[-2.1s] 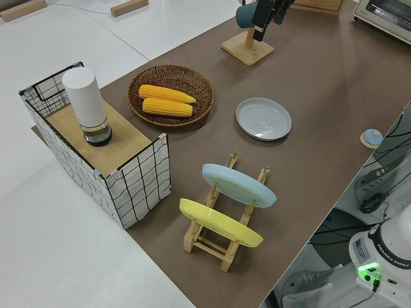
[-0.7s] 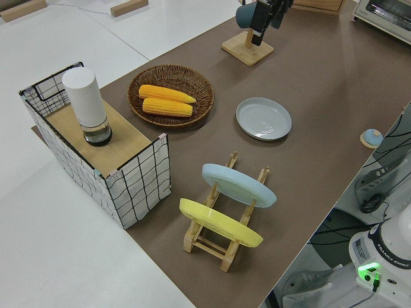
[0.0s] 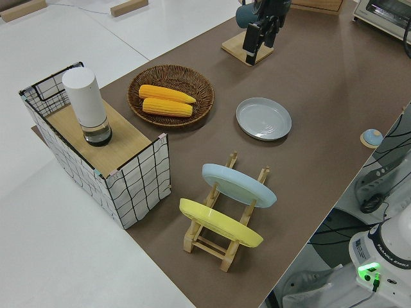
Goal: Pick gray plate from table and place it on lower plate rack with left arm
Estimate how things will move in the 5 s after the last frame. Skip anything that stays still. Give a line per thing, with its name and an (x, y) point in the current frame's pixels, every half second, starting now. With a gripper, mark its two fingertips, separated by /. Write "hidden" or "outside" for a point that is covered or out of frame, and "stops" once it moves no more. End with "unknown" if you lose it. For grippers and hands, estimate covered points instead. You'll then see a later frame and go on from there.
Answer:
gray plate: (264, 119) (264, 119) (264, 119) (264, 119) (264, 119) (264, 119) (264, 119) (263, 119) (261, 112) (259, 104) (263, 114)
black robot gripper: (250, 64)/(268, 47) (250, 85)/(267, 68) (250, 107)/(266, 90) (250, 127)/(265, 110) (249, 136)/(263, 119) (249, 144)/(262, 127) (251, 140)/(259, 130) (254, 137)/(256, 133) (252, 126)/(255, 122) (251, 114)/(254, 111) (257, 116)/(259, 112)

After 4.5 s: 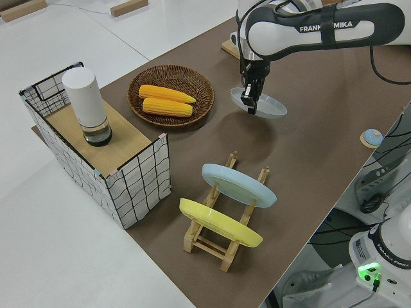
gray plate: (259, 103) (264, 115) (268, 127) (267, 136) (262, 143) (256, 151) (255, 154) stops
black robot gripper: (251, 114)/(254, 110) (257, 116)/(259, 112) (263, 118)/(265, 114) (262, 123)/(264, 119) (257, 130)/(259, 126) (252, 137)/(254, 133) (247, 137)/(250, 134) (246, 126)/(251, 121) (248, 107)/(253, 101) (250, 88)/(255, 82) (252, 59)/(260, 48)

